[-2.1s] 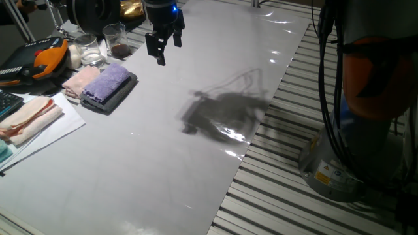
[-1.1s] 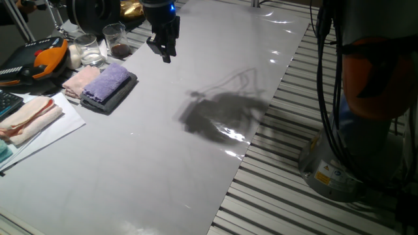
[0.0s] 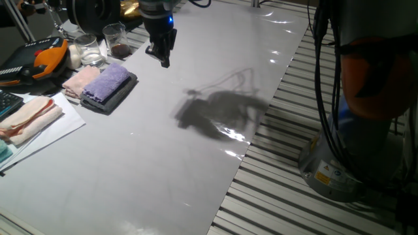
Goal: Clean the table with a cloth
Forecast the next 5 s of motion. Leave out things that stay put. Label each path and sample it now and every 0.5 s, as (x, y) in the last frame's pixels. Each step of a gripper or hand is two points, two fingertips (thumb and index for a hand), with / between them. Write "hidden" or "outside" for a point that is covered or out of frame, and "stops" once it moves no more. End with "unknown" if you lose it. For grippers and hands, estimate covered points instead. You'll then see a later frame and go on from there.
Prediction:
gripper: (166, 65)/(166, 65) (162, 63)/(162, 63) (158, 61)/(158, 61) (155, 56)/(155, 56) (155, 56)/(155, 56) (155, 56)/(155, 56) (151, 56)/(151, 56) (141, 53)/(141, 53) (131, 58)/(131, 58) (125, 61)/(125, 61) (123, 59)/(123, 59)

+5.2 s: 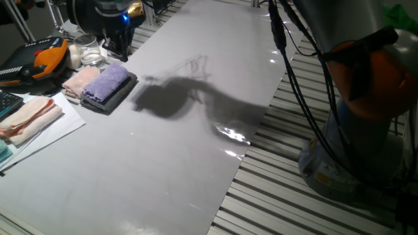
gripper: (123, 59)/(123, 59) (123, 59)/(123, 59) (122, 59)/(122, 59) (114, 61)/(114, 61) (110, 66)/(110, 66) (108, 69)/(108, 69) (107, 72)/(108, 71) (103, 73)/(111, 67) (100, 76)/(113, 65) (99, 79)/(112, 67) (99, 81)/(112, 69)

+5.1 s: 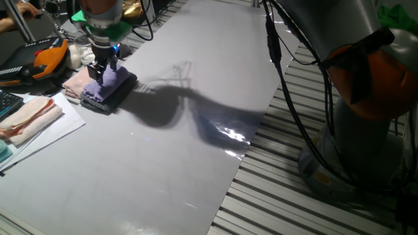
gripper: (99, 81)/(112, 69) (97, 81)/(113, 66) (97, 83)/(113, 68) (97, 85)/(113, 70) (99, 87)/(114, 73) (100, 87)/(113, 75) (100, 87)/(113, 75) (100, 87)/(113, 75) (101, 88)/(113, 75) (102, 91)/(114, 79) (104, 92)/(112, 83)

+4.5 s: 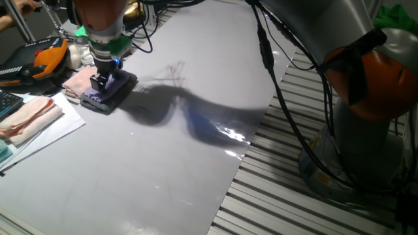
purple cloth: (106, 84) (106, 84) (106, 83) (105, 83) (104, 81) (103, 79) (103, 77) (107, 74) (113, 73) stops
gripper: (102, 91)/(114, 80) (104, 92)/(112, 83) (104, 91)/(111, 84) (106, 89)/(109, 86) (104, 86)/(107, 83) (103, 83)/(106, 80) (102, 79)/(105, 75) (106, 75)/(110, 71) (113, 74)/(116, 71) stops

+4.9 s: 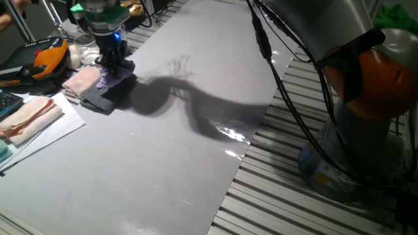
purple cloth: (116, 74) (116, 74) (119, 74) (123, 81) (127, 90) (129, 98) (128, 99) (128, 99) (130, 102) (132, 110) (132, 121)
gripper: (115, 75)/(118, 72) (115, 75)/(118, 72) (118, 75)/(121, 72) (130, 81)/(133, 78) (135, 92)/(138, 88) (129, 98)/(133, 95) (127, 99)/(131, 96) (127, 99)/(131, 96) (131, 102)/(134, 98) (131, 110)/(135, 107) (131, 121)/(135, 117)

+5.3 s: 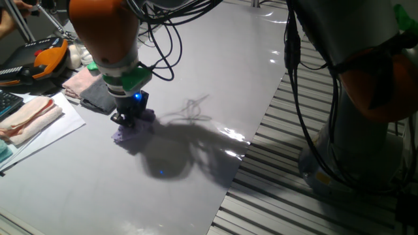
purple cloth: (133, 125) (135, 127) (137, 130) (137, 131) (136, 131) (134, 131) (130, 129) (128, 128) (126, 127) (125, 125) (125, 129)
human hand: (23, 7)/(30, 4) (24, 9)/(31, 7) (25, 12)/(32, 9) (25, 13)/(33, 11) (25, 14)/(33, 12) (25, 15)/(32, 12) (24, 14)/(32, 11) (23, 12)/(30, 9) (22, 12)/(30, 9) stops
gripper: (132, 125)/(136, 121) (135, 128)/(139, 124) (138, 132)/(142, 128) (136, 131)/(140, 127) (135, 133)/(139, 129) (133, 133)/(137, 129) (129, 131)/(134, 128) (126, 129)/(130, 126) (124, 126)/(128, 122) (123, 124)/(127, 120) (123, 128)/(127, 125)

